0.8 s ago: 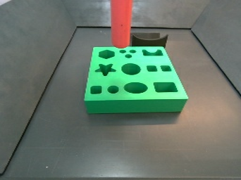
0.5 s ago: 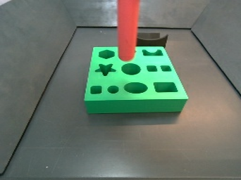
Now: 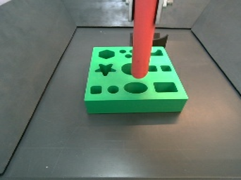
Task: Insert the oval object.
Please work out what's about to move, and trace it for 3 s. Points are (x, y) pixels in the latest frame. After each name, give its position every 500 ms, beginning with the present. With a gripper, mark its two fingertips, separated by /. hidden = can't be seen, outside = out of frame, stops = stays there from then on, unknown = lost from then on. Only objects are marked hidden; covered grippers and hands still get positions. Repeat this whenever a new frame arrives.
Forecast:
red oval peg: (143, 37) (144, 47) (142, 52) (142, 55) (140, 57) (131, 66) (130, 73)
green block with shaped holes: (133, 80) (133, 80) (133, 80) (133, 80) (132, 80) (129, 79) (128, 80)
gripper: (155, 21)/(133, 19) (153, 40)/(136, 34) (148, 47)/(136, 39) (144, 49)/(138, 40) (140, 49)/(139, 40) (128, 56)/(128, 47) (128, 65)/(129, 56)

